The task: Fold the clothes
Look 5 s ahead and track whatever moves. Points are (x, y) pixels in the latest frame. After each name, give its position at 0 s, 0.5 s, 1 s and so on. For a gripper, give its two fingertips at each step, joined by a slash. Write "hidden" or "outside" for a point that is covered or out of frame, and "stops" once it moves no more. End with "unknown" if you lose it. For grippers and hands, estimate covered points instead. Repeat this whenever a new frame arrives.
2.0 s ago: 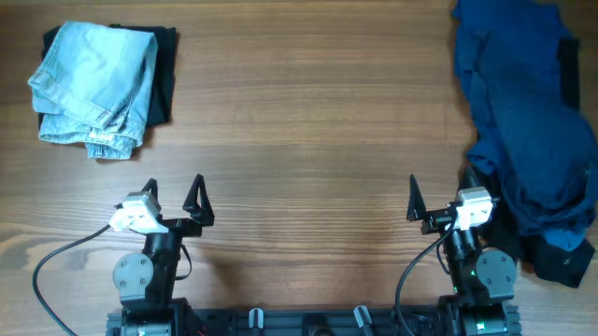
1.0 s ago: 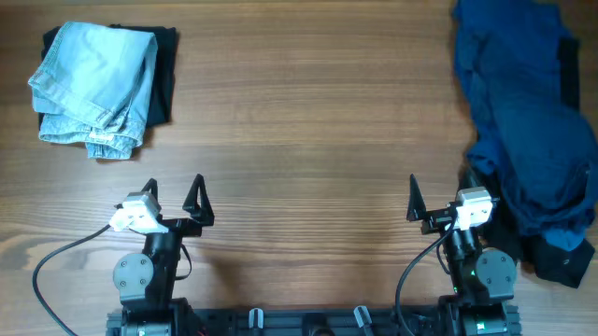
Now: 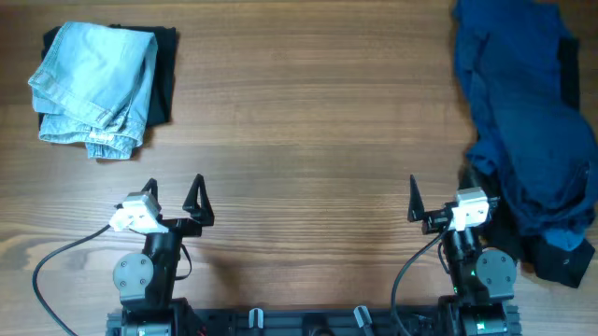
robot's left gripper: (156, 180)/(199, 176) (155, 180)/(198, 176) (165, 178)/(207, 178) (160, 152)/(202, 146) (149, 106)/(196, 94) (183, 102)/(227, 91) (252, 95)/(298, 101) (261, 91)/(309, 99) stops
robot's right gripper: (414, 177)/(466, 167) (414, 177)/(467, 166) (409, 177)/(459, 167) (421, 143)/(476, 131) (395, 68)/(444, 56) (381, 93)/(423, 83) (487, 99)/(525, 120) (491, 114)/(526, 129) (488, 124)/(515, 134) (491, 124)/(516, 133) (497, 120)/(522, 130)

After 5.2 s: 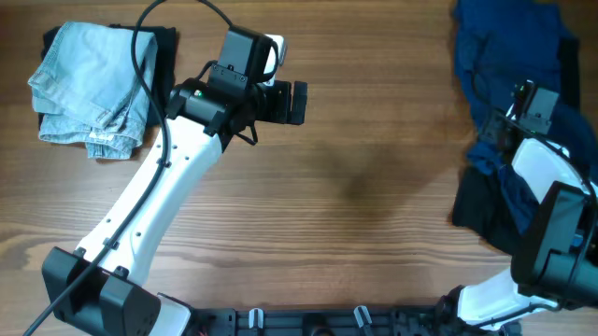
navy blue shorts: (536, 142) (536, 142) (536, 142) (536, 142) (536, 142) (536, 142) (536, 142) (536, 142) (518, 136) (486, 128) (403, 115)
robot's left gripper: (257, 92)/(305, 100) (258, 90)/(305, 97) (259, 85)/(307, 93) (259, 84)/(307, 92) (259, 85)/(307, 93) (259, 86)/(306, 94) (259, 86)/(307, 94) (258, 87)/(306, 94) (258, 86)/(306, 94) (230, 74)/(281, 78) (204, 75)/(255, 75)
robot's right gripper: (492, 123)/(520, 134) (508, 134)/(509, 134) (506, 70)/(507, 70) (464, 75)/(503, 80) (472, 114)/(506, 122) (494, 109)/(525, 118) (489, 124)/(522, 133) (514, 131)/(519, 133) (510, 118)/(510, 118) (451, 42)/(451, 42) (325, 49)/(326, 49)

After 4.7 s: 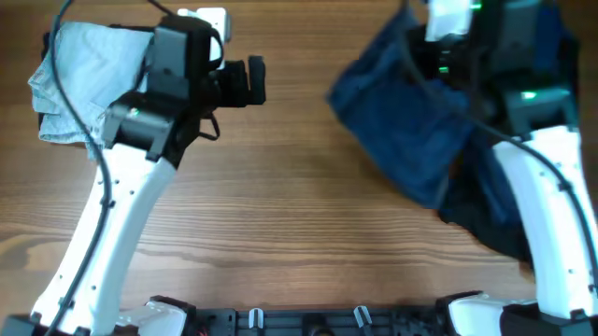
navy blue shorts: (428, 116) (386, 115) (353, 114) (349, 112) (308, 103) (306, 121) (311, 134) stops
robot's left gripper: (209, 68)/(263, 70) (172, 76)/(228, 68) (128, 74)/(187, 60) (126, 74)/(185, 59) (126, 74)/(184, 59) (126, 75)/(184, 59) (146, 82)/(203, 69) (105, 107)/(153, 81) (84, 114)/(127, 82) stops
robot's right gripper: (392, 35)/(392, 35) (320, 52)/(321, 52) (314, 51)/(314, 51) (309, 49)/(309, 49) (285, 34)/(286, 33) (287, 35)/(299, 28) (313, 78)/(351, 62) (281, 130)/(314, 115) (225, 169)/(254, 152) (207, 168)/(236, 152) (225, 162)/(225, 162)

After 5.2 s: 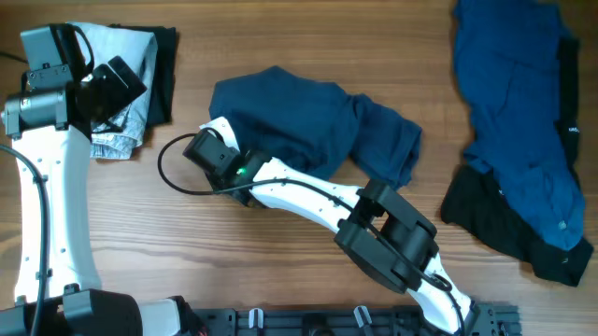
navy blue shorts: (308, 133) (312, 131) (316, 103) (351, 129) (354, 132) (356, 129) (351, 127) (328, 111) (298, 116) (303, 151) (314, 147)
robot's left gripper: (89, 114)/(132, 82) (90, 111)/(133, 80) (122, 101)/(165, 75) (226, 81)/(271, 91) (235, 102)/(274, 119) (244, 116)/(275, 139) (255, 118)/(267, 126) (232, 80)/(232, 80) (153, 65)/(153, 65) (167, 83)/(167, 83) (219, 37)/(219, 37)
robot's right gripper: (225, 162)/(226, 162) (240, 157)/(240, 157) (345, 32)/(346, 32) (357, 61)/(358, 60) (371, 62)/(371, 61) (368, 59)/(368, 59) (362, 61)/(362, 60) (364, 44)/(364, 43) (412, 46)/(412, 45) (446, 94)/(446, 94) (429, 36)/(429, 36)

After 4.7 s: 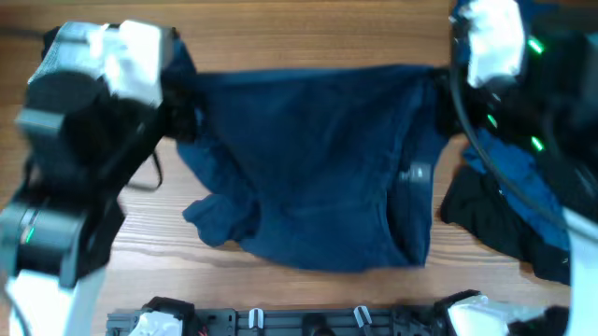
navy blue shorts: (310, 164) (316, 132) (315, 127) (308, 129) (305, 135) (304, 139) stops
robot's left gripper: (190, 62)/(190, 62) (243, 24)/(243, 24) (225, 19)/(269, 26) (201, 29)/(245, 33) (213, 43)/(255, 47) (213, 44)/(258, 54) (212, 50)/(256, 62) (210, 60)/(254, 71) (207, 66)/(251, 77) (194, 41)/(240, 50) (215, 38)/(252, 48)
robot's right gripper: (431, 68)/(432, 68) (418, 27)/(419, 27) (406, 34)/(432, 36) (422, 29)/(462, 37) (372, 32)/(408, 33) (353, 42)/(382, 42) (294, 66)/(314, 65) (256, 48)/(282, 42) (256, 25)/(284, 20) (338, 20)/(369, 22) (380, 24)/(411, 29)

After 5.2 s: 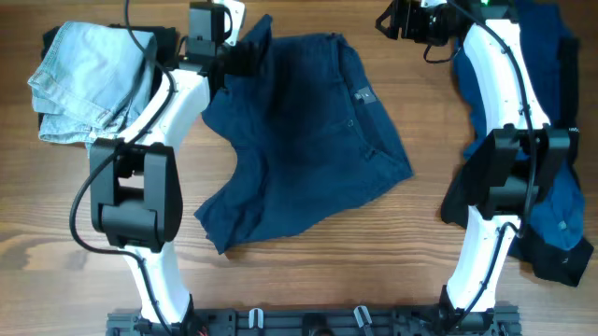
navy blue shorts: (300, 139) (300, 139) (299, 139) (294, 136) (294, 136) (294, 136) (297, 129) (312, 113) stops
robot's left gripper: (218, 39)/(254, 49) (236, 44)/(249, 48) (215, 37)/(216, 37) (166, 59)/(194, 49) (176, 68)/(203, 57) (177, 71)/(204, 60) (177, 71)/(204, 60) (179, 72)/(206, 61) (190, 115)/(224, 105) (196, 153)/(232, 141) (206, 165)/(237, 156)
robot's right gripper: (378, 25)/(408, 30) (378, 25)/(408, 30) (377, 21)/(407, 26) (334, 21)/(360, 20) (326, 46)/(344, 48) (315, 45)/(326, 47) (353, 43)/(353, 43) (372, 35)/(404, 48) (397, 42)/(438, 58) (401, 79)/(446, 90) (405, 73)/(451, 81)

